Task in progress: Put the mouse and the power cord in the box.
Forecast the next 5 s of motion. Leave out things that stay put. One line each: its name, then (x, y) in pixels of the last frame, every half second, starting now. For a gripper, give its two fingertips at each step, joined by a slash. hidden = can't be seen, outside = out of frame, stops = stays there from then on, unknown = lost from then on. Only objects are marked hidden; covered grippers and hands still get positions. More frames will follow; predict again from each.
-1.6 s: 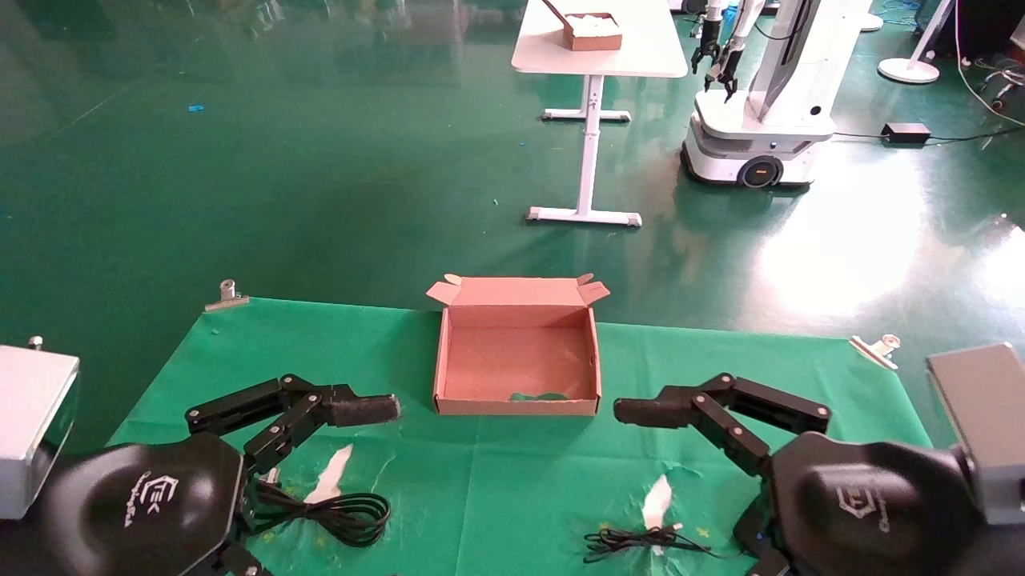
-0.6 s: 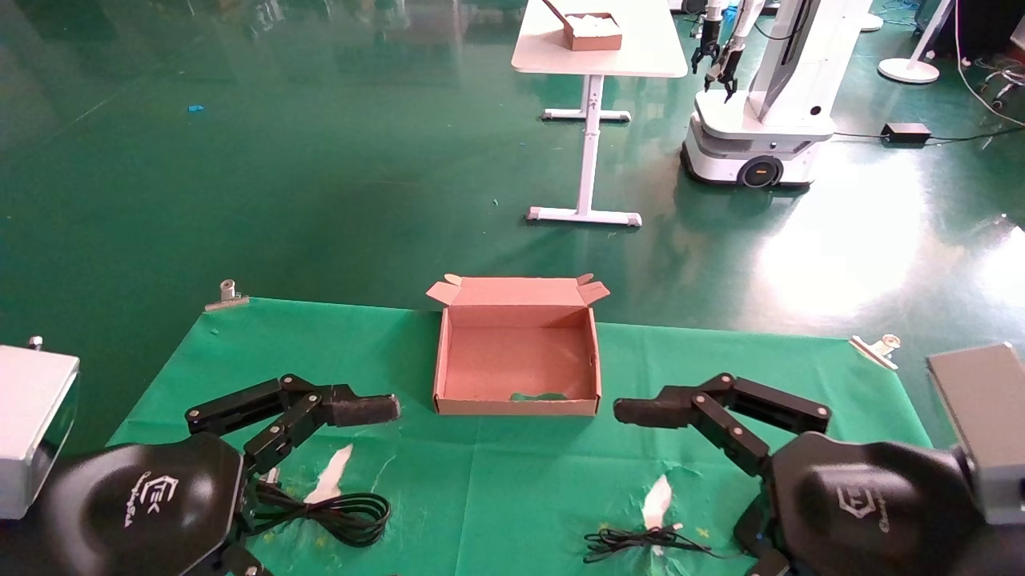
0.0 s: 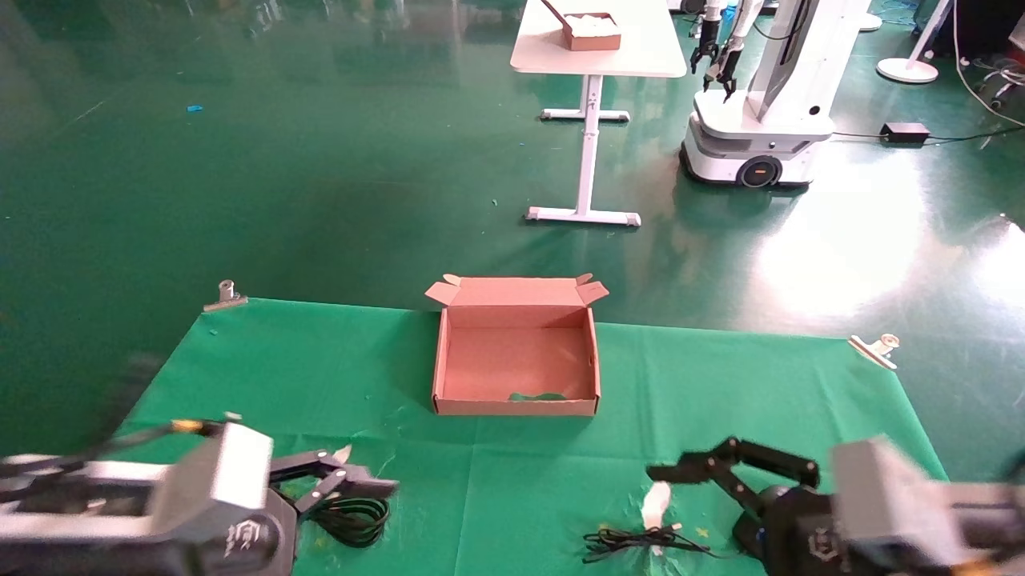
coiled black power cord: (307, 514) (307, 514) (307, 514) (307, 513) (306, 511) (306, 510) (306, 510) (306, 506) (307, 494) (307, 482) (312, 459)
robot's left gripper: outside/(373, 518) (314, 560)/(319, 481) (302, 533)/(307, 465) (301, 515)/(307, 451) (302, 512)/(307, 449) (302, 512)/(307, 449) (302, 512)/(307, 449) (303, 510)/(308, 451) (306, 500)/(309, 461) (308, 488)/(309, 473) (312, 452)/(312, 444)
robot's right gripper: outside/(656, 480) (675, 574)/(682, 482) (677, 569)/(687, 479) (688, 569)/(698, 480) (682, 574)/(686, 489) (652, 561)/(646, 488) (642, 546)/(637, 479) (636, 542)/(633, 481) (635, 532)/(632, 492) (633, 519)/(632, 506) (632, 503)/(632, 497)

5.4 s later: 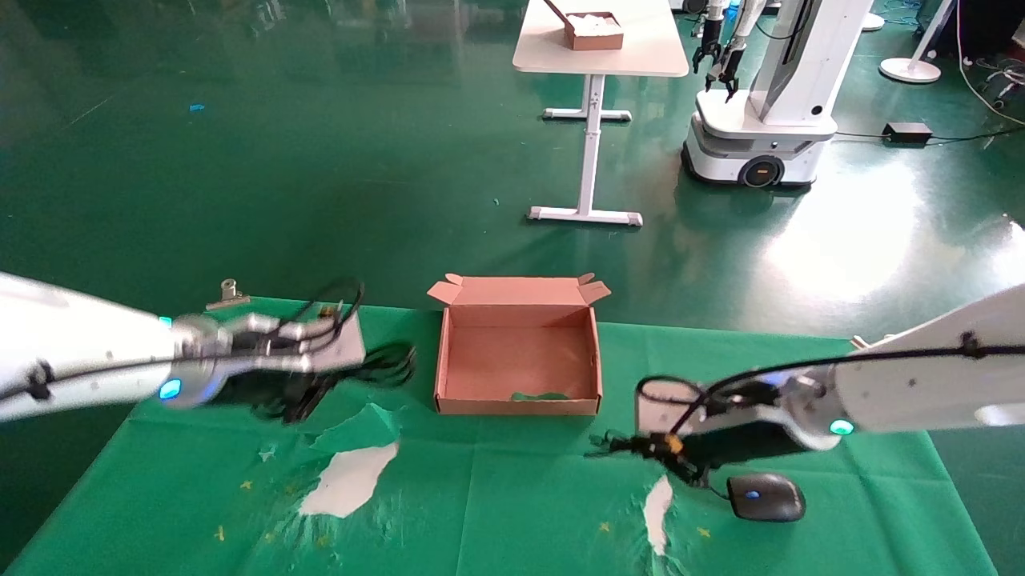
coiled black power cord: (328, 376) (516, 325) (519, 347) (522, 370) stops
black wired mouse: (761, 494) (713, 413) (708, 374) (704, 334) (654, 342) (593, 362) (538, 379) stops
robot's left gripper: (351, 380)/(350, 373) (484, 337)/(484, 330) (508, 346)/(509, 339) (477, 322)/(476, 306) (322, 285)/(311, 246) (294, 297)/(276, 243) (291, 300)/(272, 242) (291, 300)/(272, 243) (292, 301)/(273, 243) (295, 314)/(275, 258) (333, 412)/(310, 359)
robot's right gripper: (641, 434)/(641, 429) (697, 326)/(698, 321) (735, 280)/(736, 275) (700, 256)/(701, 251) (604, 268)/(605, 263) (508, 282)/(508, 277) (517, 304)/(517, 299) (517, 310)/(517, 297) (508, 355)/(517, 318) (511, 394)/(533, 334) (538, 426)/(565, 349)

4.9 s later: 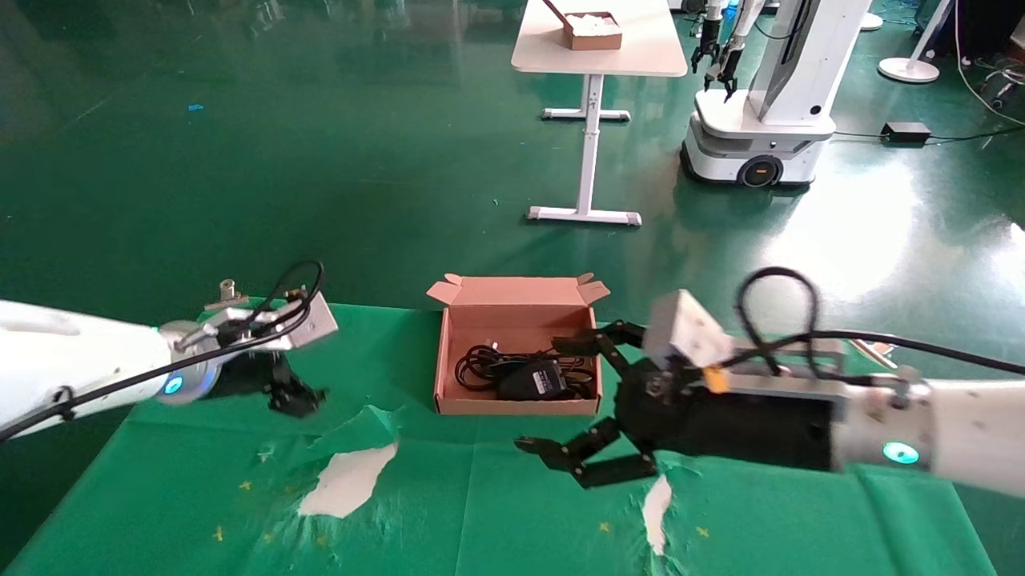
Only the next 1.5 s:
robot's left gripper: (323, 391)/(300, 338) (381, 478)/(357, 421) (429, 521)/(408, 450) (415, 552)/(407, 436)
robot's right gripper: (531, 418)/(558, 345) (582, 479)/(603, 376) (625, 551)/(633, 413) (625, 551)/(633, 413)

